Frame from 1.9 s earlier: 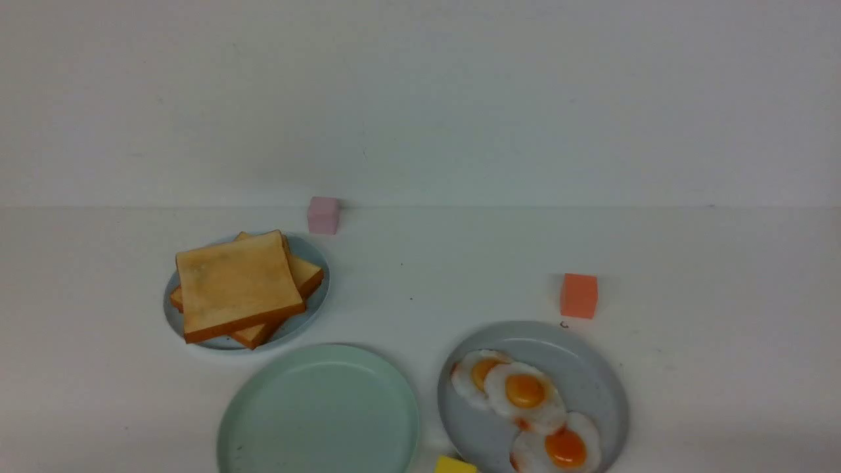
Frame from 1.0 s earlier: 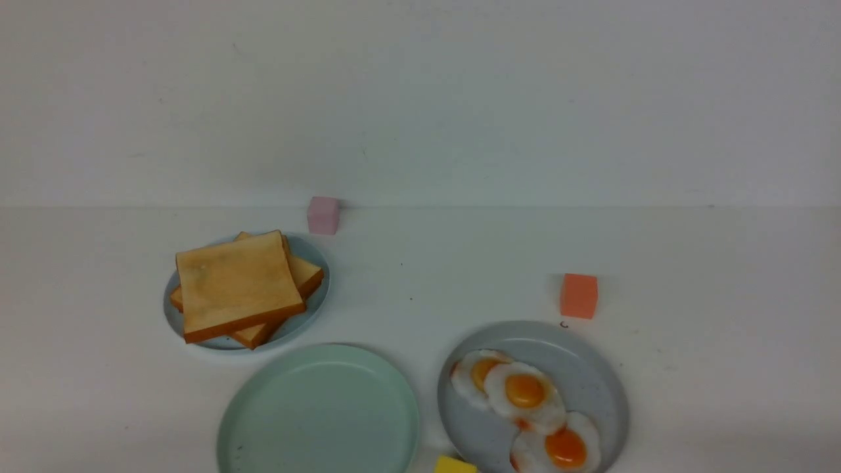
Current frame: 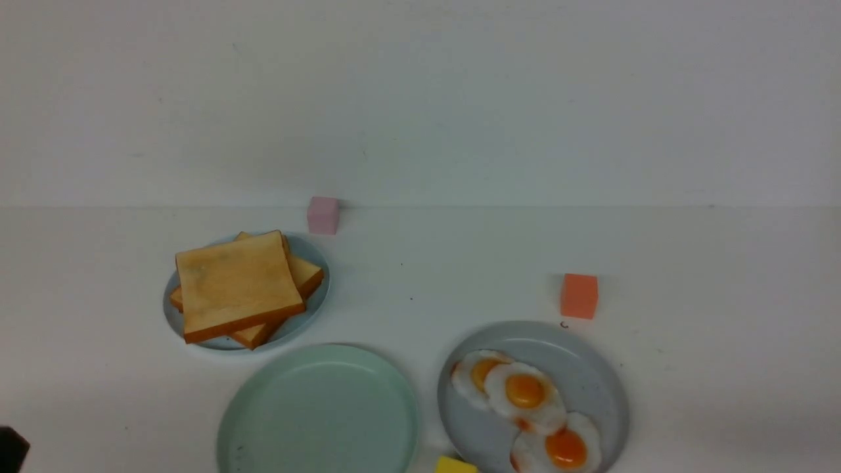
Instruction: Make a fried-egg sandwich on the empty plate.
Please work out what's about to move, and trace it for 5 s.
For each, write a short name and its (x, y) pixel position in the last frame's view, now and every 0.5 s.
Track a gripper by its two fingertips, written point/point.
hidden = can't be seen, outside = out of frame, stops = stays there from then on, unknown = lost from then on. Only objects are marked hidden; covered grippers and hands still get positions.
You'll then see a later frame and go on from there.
toast slice: (239, 286) (239, 286) (239, 286) (239, 286) (239, 286) (239, 286) (244, 254) (307, 358) (322, 405) (322, 428) (322, 428)
robot's left gripper: outside/(16, 449) outside outside (142, 292)/(170, 275) (140, 328)/(179, 302) (186, 321)/(220, 298) (187, 287)/(197, 282) (270, 410)/(281, 406) (270, 445)/(286, 438) (236, 416)/(286, 404) (333, 408)/(347, 422)
robot's right gripper: outside outside outside (711, 357)/(736, 358) (657, 378)/(690, 374) (654, 374)/(687, 371) (654, 369)/(688, 366) (654, 330)/(688, 323) (602, 351)/(632, 347) (552, 365)/(577, 360) (528, 385)/(550, 383)

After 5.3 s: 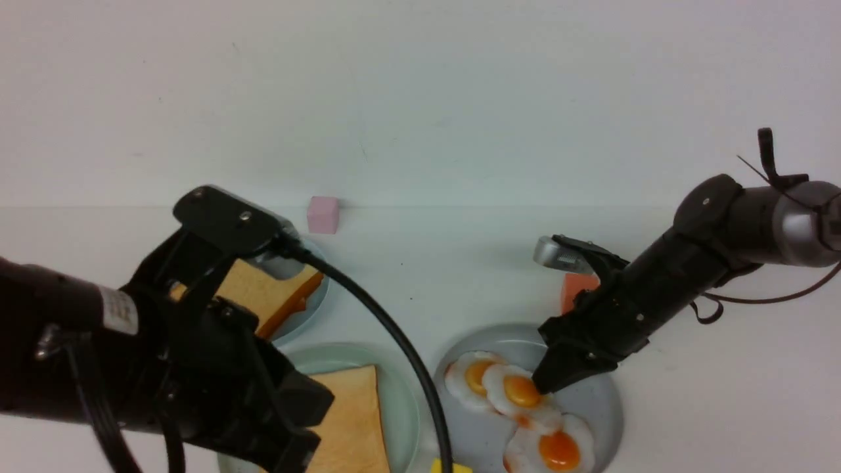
toast slice: (246, 289) (246, 289) (246, 289) (246, 289) (246, 289) (247, 289) (255, 287) (296, 336) (327, 394) (326, 410) (323, 410)
fried egg: (522, 398) (452, 392) (313, 417) (314, 416) (315, 415) (315, 415) (315, 415) (315, 415) hidden hidden hidden
robot's left gripper: (321, 407)/(321, 407) (138, 386)/(138, 386) (96, 410)/(96, 410) (194, 350)/(194, 350) (159, 334)/(159, 333) (205, 330)/(242, 301) (233, 321)/(247, 309) (230, 296)/(237, 292) (286, 429)/(293, 427) (253, 440)/(285, 432) (188, 370)/(234, 365)
robot's right gripper: (539, 386)/(541, 386) (469, 268)/(471, 268) (323, 383)/(333, 376) (370, 273)/(415, 234) (445, 256)/(501, 216) (488, 313)/(541, 266) (488, 320)/(540, 273) (490, 323)/(543, 276) (477, 319)/(531, 274) (475, 306)/(519, 270) (563, 327)/(563, 327)

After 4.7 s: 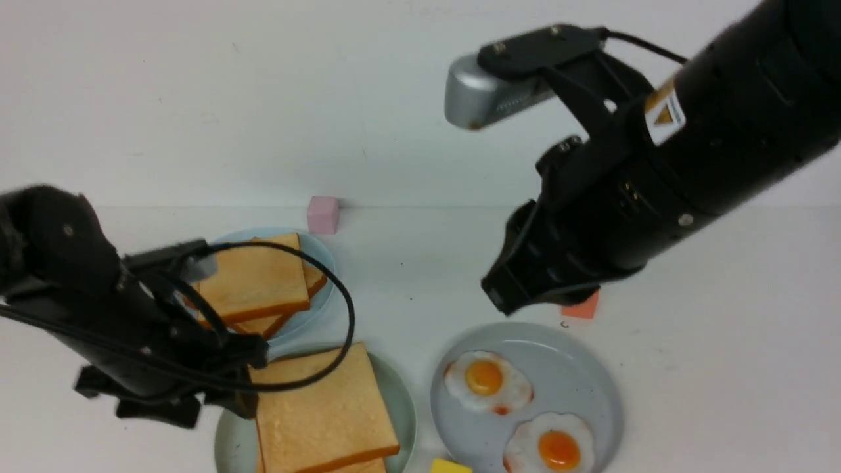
robot's left gripper: (204, 419)/(256, 411) (187, 347)/(203, 346) outside outside outside outside stops
robot's right gripper: (490, 295)/(501, 286) (612, 354)/(612, 354) (724, 341)/(725, 340) (720, 367)/(722, 366) (718, 372)/(720, 370) (717, 374)/(721, 370) (715, 375)/(722, 369) (816, 404)/(828, 397) outside stops

